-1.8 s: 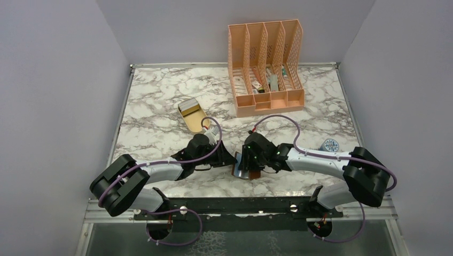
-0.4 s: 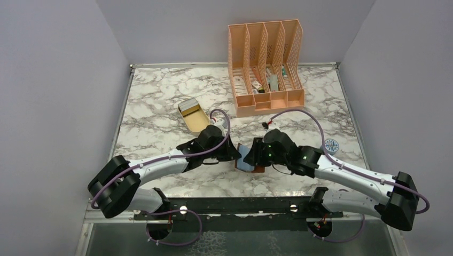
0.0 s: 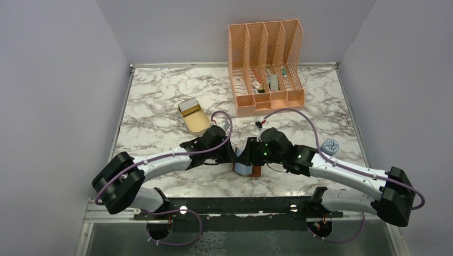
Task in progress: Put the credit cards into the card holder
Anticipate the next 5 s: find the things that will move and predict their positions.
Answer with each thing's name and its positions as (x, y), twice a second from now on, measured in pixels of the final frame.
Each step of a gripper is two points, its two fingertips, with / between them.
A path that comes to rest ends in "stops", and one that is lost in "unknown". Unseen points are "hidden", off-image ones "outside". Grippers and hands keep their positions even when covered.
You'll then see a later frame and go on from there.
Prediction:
robot's left gripper: (238, 160)/(238, 160) (239, 158)/(239, 158) (237, 159)/(237, 159) (237, 158)/(237, 158) (238, 160)/(238, 160) (234, 161)/(240, 159) (207, 134)/(220, 131) (190, 109)/(201, 110) (187, 103)/(196, 110) (188, 103)/(193, 110) (189, 103)/(192, 107)
robot's right gripper: (237, 160)/(243, 159) (240, 165)/(246, 164) (254, 164)/(261, 164) (248, 155)/(254, 155) (242, 160)/(251, 160) (244, 163)/(255, 163) (241, 160)/(253, 160) stops

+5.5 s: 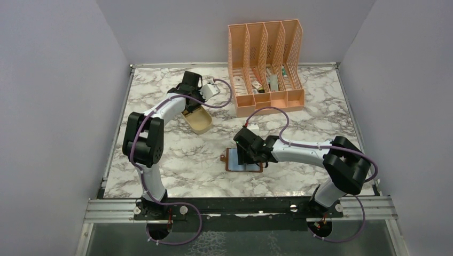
gold card with black stripe: hidden hidden (195, 111) (216, 124) (231, 141) (242, 152) (241, 160) stops
robot's left gripper: (192, 105)/(192, 105) (193, 103)/(193, 103) (200, 100)/(200, 100) (218, 114)/(218, 114) (230, 138)/(230, 138) (240, 148)/(240, 148) (238, 156)/(238, 156) stops
robot's right gripper: (240, 160)/(251, 159) (241, 161)/(252, 159) (240, 159)/(251, 158) (248, 156)/(254, 156) (254, 161)/(258, 161) (256, 164)/(260, 163) (256, 164)/(260, 164) (257, 166)/(261, 166) (257, 167)/(260, 166) stops

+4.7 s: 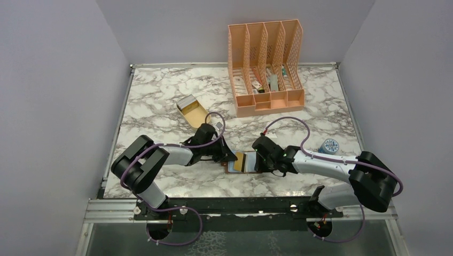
gold card with black stripe: (240, 162) (242, 162) (243, 161) (244, 161) (245, 161) (245, 161) (247, 161) (251, 162) (252, 162) stops
robot's left gripper: (237, 158)/(237, 158) (239, 158)/(239, 158) (240, 157)/(240, 157) (241, 157)/(241, 157) (240, 158)/(244, 156) (239, 158)/(244, 156) (242, 158)/(245, 157) (247, 161)/(249, 161) (249, 160)/(252, 160) (248, 158)/(254, 157) (244, 156)/(250, 154)
robot's right gripper: (255, 168)/(259, 168) (255, 169)/(258, 169) (255, 169)/(258, 169) (254, 169)/(257, 169) (253, 165)/(257, 165) (255, 163)/(259, 163) (258, 166)/(260, 166) (258, 167)/(260, 167) (259, 166)/(261, 166) (257, 160)/(260, 160) (253, 159)/(256, 159)

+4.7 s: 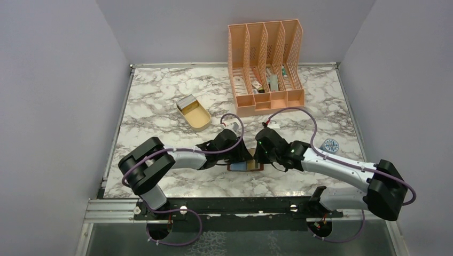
gold credit card: (189, 107) (189, 107) hidden hidden hidden hidden hidden hidden hidden hidden (205, 102)
robot's left gripper: (246, 158)/(252, 157) (238, 149)/(244, 147) (214, 115)/(222, 116) (192, 101)/(200, 104) (182, 99)/(189, 104) (184, 103)/(190, 108) (183, 104)/(187, 107) (184, 105)/(186, 106) (185, 103)/(186, 103) (187, 102)/(187, 102) (203, 105)/(203, 105)
robot's right gripper: (255, 157)/(258, 157) (251, 159)/(256, 159) (243, 158)/(252, 158) (242, 159)/(251, 159) (241, 159)/(250, 159) (239, 155)/(248, 155) (239, 154)/(247, 154) (239, 154)/(247, 154) (239, 154)/(248, 154) (240, 150)/(249, 151) (244, 148)/(251, 148)

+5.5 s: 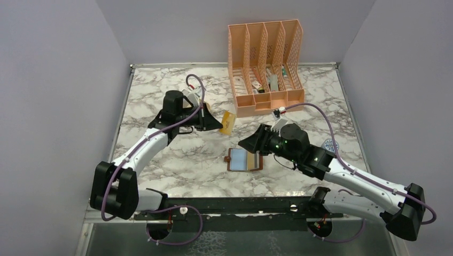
gold credit card: (227, 123) (231, 129) (231, 136) (233, 139) (239, 148) (246, 151) (250, 156) (251, 159) stops
robot's left gripper: (222, 125)/(222, 125) (224, 131)/(224, 131) (226, 138)/(226, 138) (224, 143)/(226, 141) (222, 145)/(225, 144) (228, 155)/(230, 155) (228, 163)/(230, 163) (227, 166)/(228, 166) stops
robot's right gripper: (239, 142)/(246, 143) (238, 137)/(244, 138) (235, 135)/(238, 137) (238, 138)/(239, 139) (243, 146)/(243, 146) (249, 148)/(249, 148) (252, 153)/(253, 153) stops

